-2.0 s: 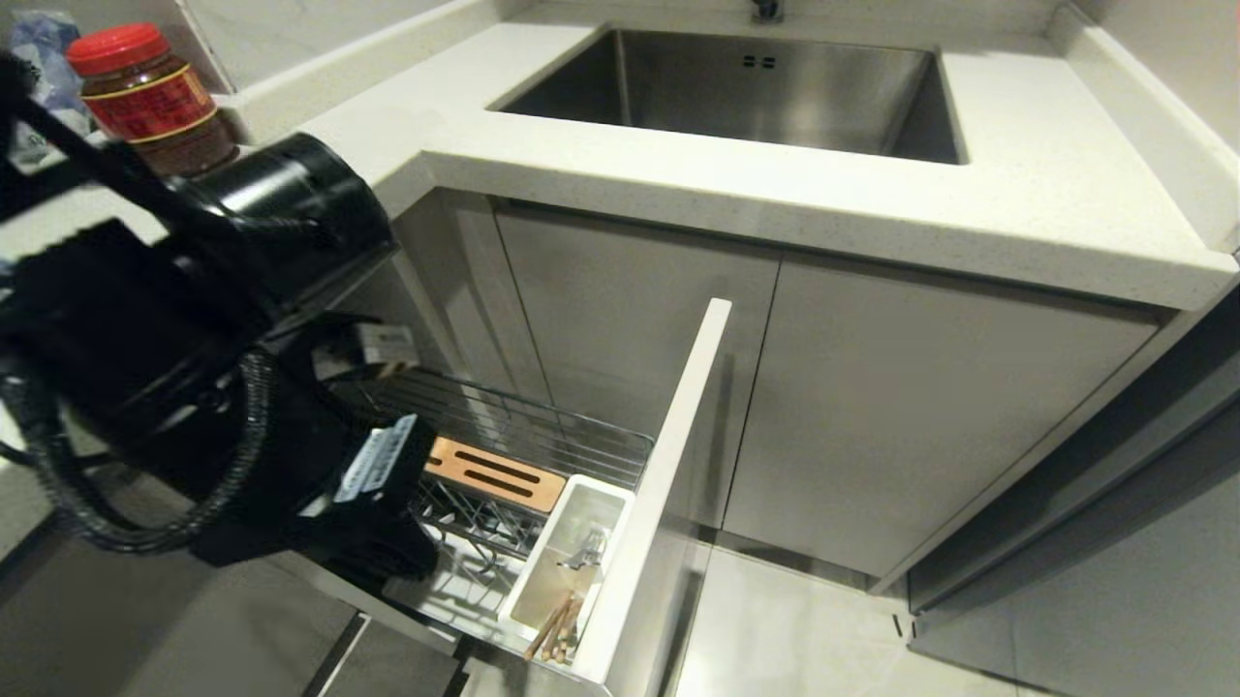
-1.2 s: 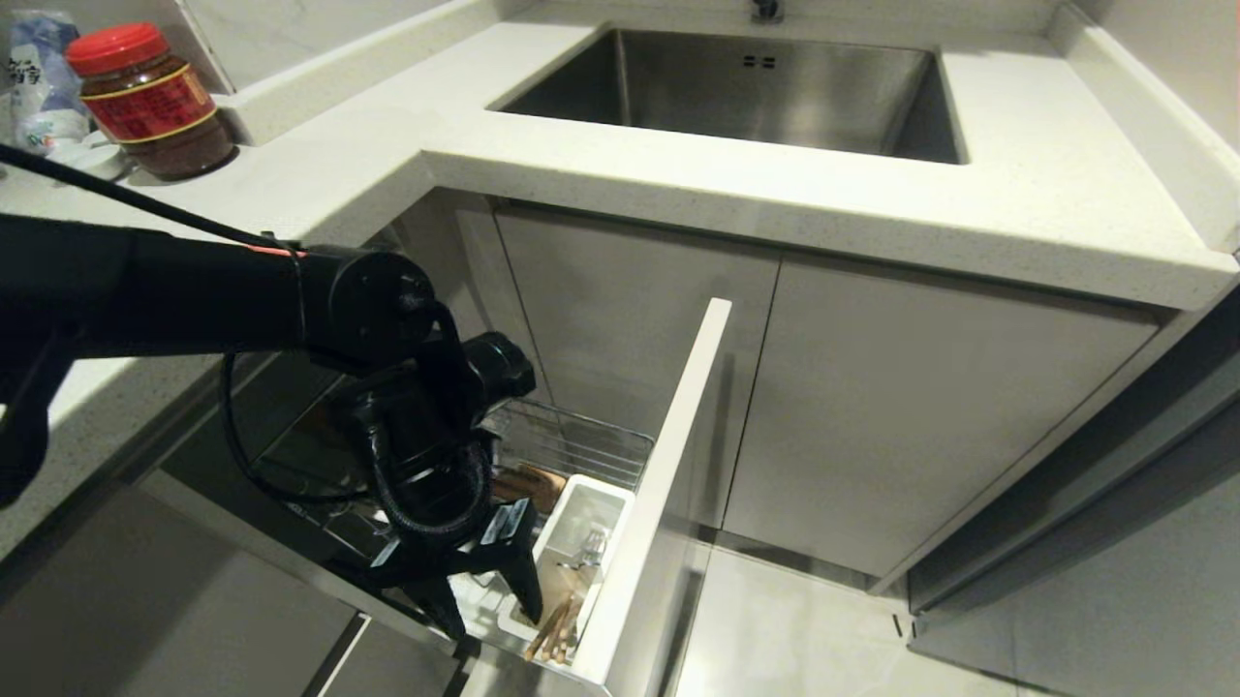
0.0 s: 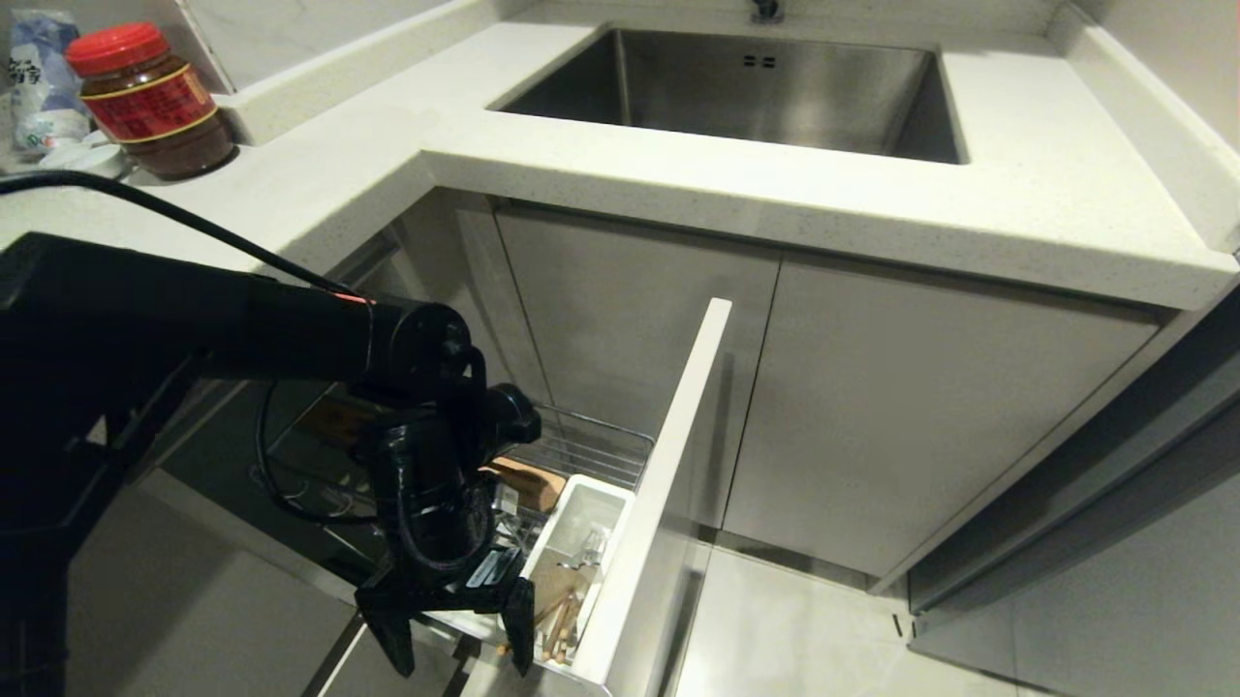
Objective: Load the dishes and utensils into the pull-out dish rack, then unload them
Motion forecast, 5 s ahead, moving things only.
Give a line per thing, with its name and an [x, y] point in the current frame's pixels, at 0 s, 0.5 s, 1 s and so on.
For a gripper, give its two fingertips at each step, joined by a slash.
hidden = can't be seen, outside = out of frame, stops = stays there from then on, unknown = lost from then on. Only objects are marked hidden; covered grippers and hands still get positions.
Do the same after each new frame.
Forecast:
wooden chopstick: [548, 625] [542, 622] [537, 620] [498, 614] [413, 620] [233, 445] hidden hidden hidden hidden hidden
robot's left gripper: [405, 674]/[520, 674] [437, 684]/[521, 682] [519, 639]/[524, 638] [502, 642]/[508, 641] [391, 667]/[398, 667] [151, 587]/[157, 588] outside outside outside outside outside

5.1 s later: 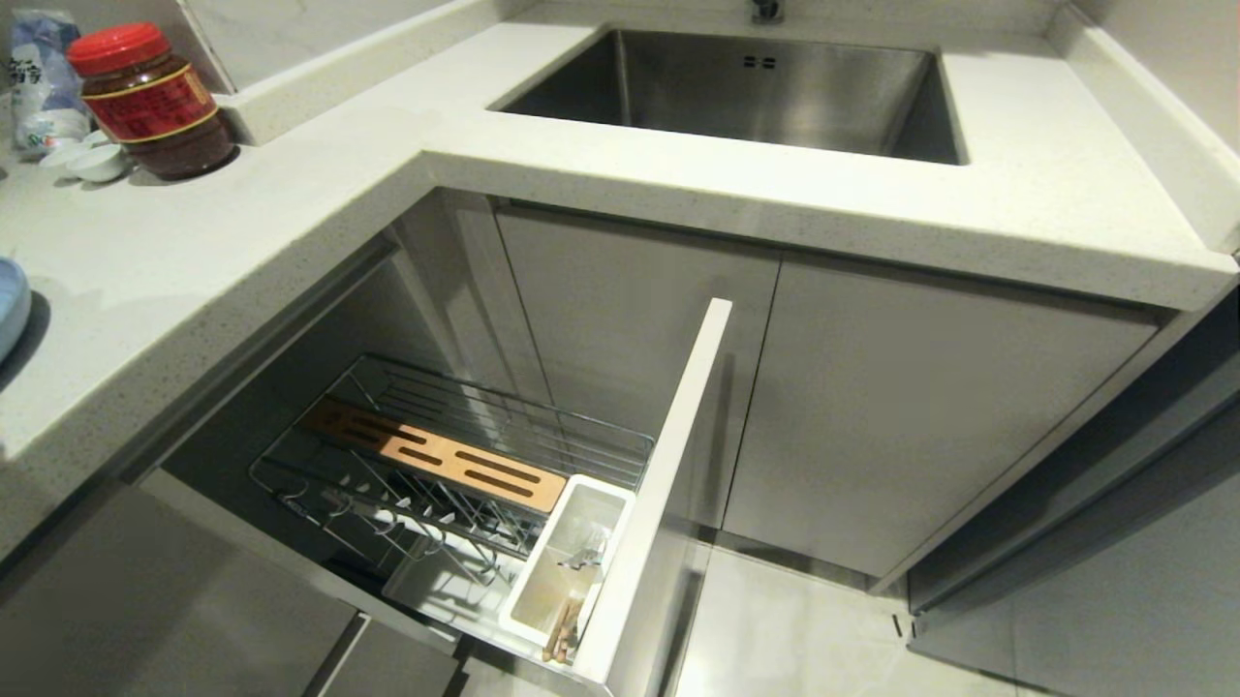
robot's left gripper: outside outside outside outside outside outside outside [89, 164]/[91, 162] [373, 375]/[375, 374] [456, 512]/[467, 506] [470, 628]/[552, 579]

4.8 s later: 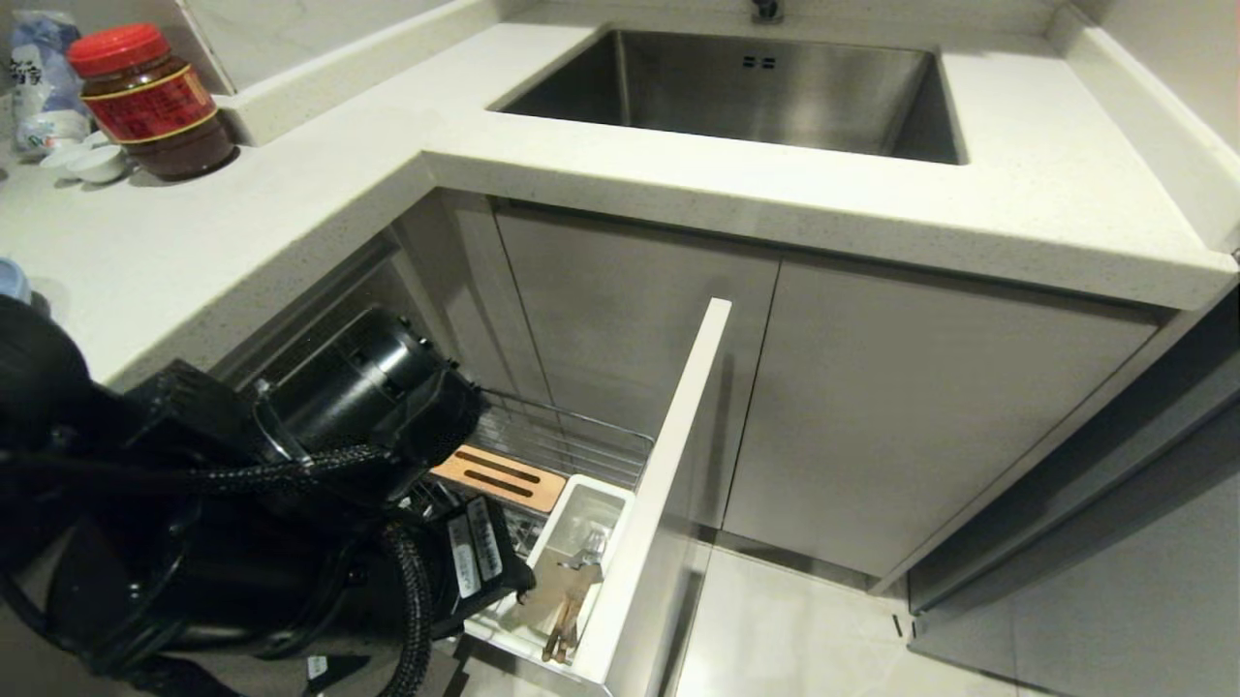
metal fork: [581, 560] [581, 560] [581, 560] [581, 560] [582, 559] [590, 558] [592, 521] [564, 513] [484, 502] [335, 345] [165, 184]
pull-out dish rack drawer: [527, 519] [527, 519] [527, 519] [527, 519] [528, 519] [536, 521] [551, 525] stops
robot's left gripper: [456, 620]/[521, 584] [492, 616]/[582, 560] [535, 609]/[621, 544] [547, 588]/[631, 519] [567, 573]/[612, 537] [588, 555]/[589, 554] [575, 506]/[577, 504] [525, 515]/[527, 514] [463, 498]/[465, 496] [273, 339]/[275, 337] outside

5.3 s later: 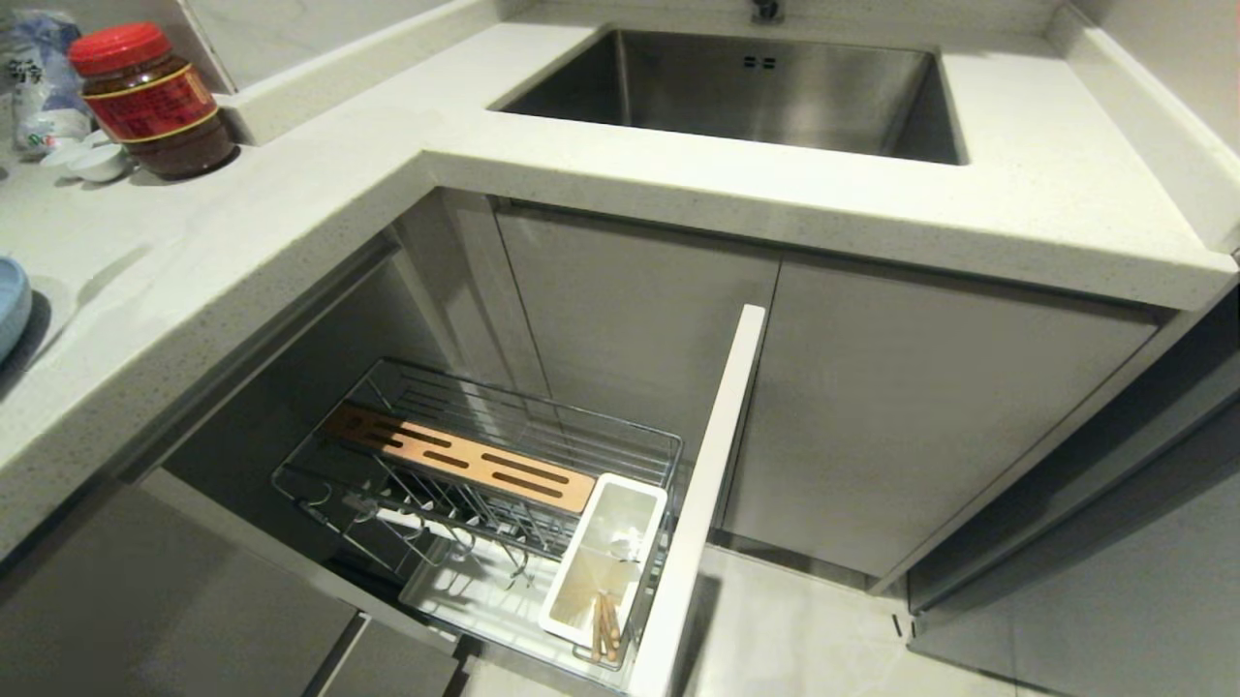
robot's left gripper: outside outside outside outside outside outside outside outside [257, 42]/[258, 39] [623, 385]/[625, 384] [715, 555]/[718, 555]

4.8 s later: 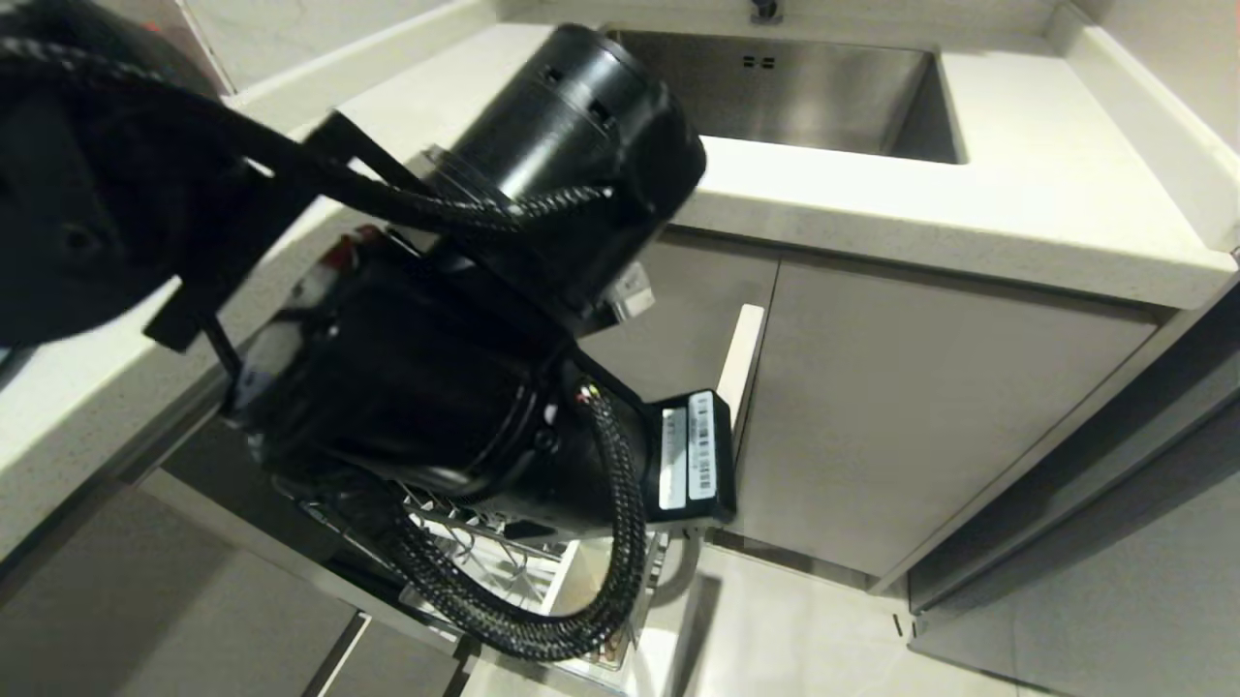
pull-out dish rack drawer: [556, 527] [556, 527] [508, 512] [456, 496] [411, 480] [386, 465] [377, 459] [362, 450] [355, 446] stops
robot's left gripper: [693, 518]/[696, 518] [725, 582]/[727, 582] [625, 538]/[627, 538] [511, 515]/[513, 516] [414, 479]/[416, 479] [330, 456]/[332, 456] [294, 453]/[296, 453] [272, 449]/[274, 449] [292, 440]/[295, 441] [339, 374]/[342, 374] outside

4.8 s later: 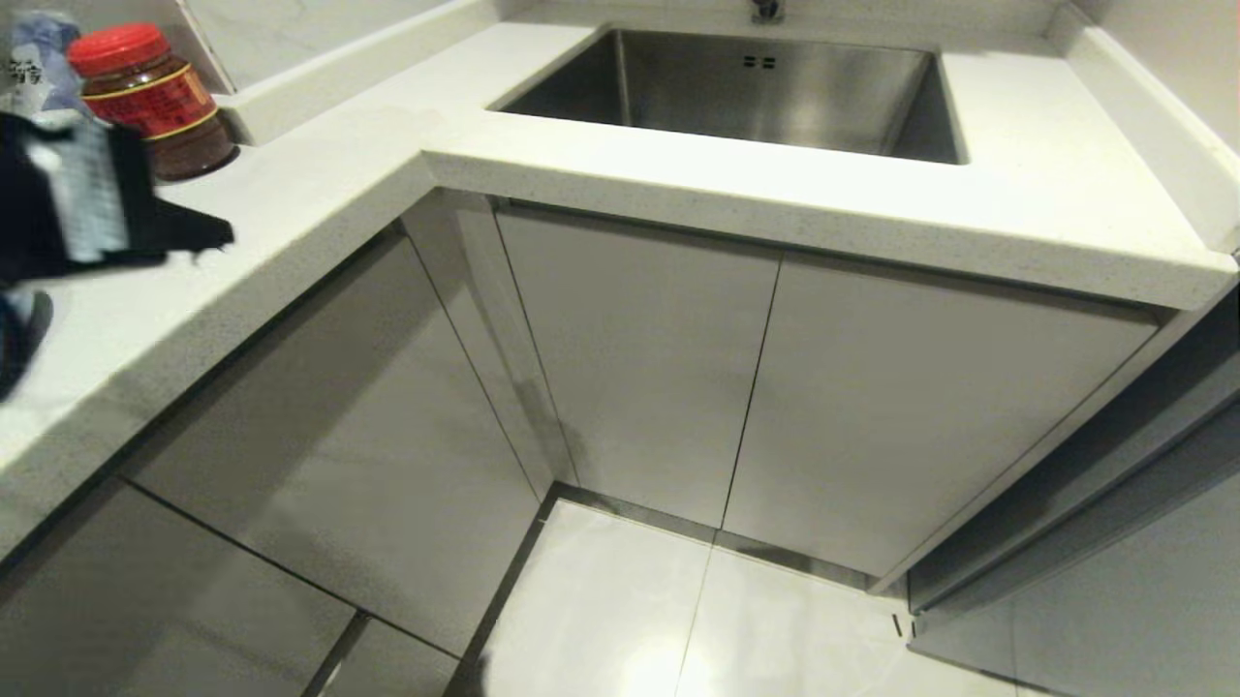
wooden chopstick: hidden hidden hidden hidden hidden hidden [19, 306] [111, 321] [184, 337] [237, 354] [242, 357]
metal fork: hidden hidden hidden hidden hidden hidden hidden hidden [55, 427] [115, 432] [121, 432]
pull-out dish rack drawer: [353, 445] [353, 445] [353, 445] [353, 445] [355, 447] [362, 453] [393, 476] [420, 508] [440, 523] [452, 542] [454, 545]
robot's left gripper: [218, 238]/[221, 238] outside outside outside outside stops

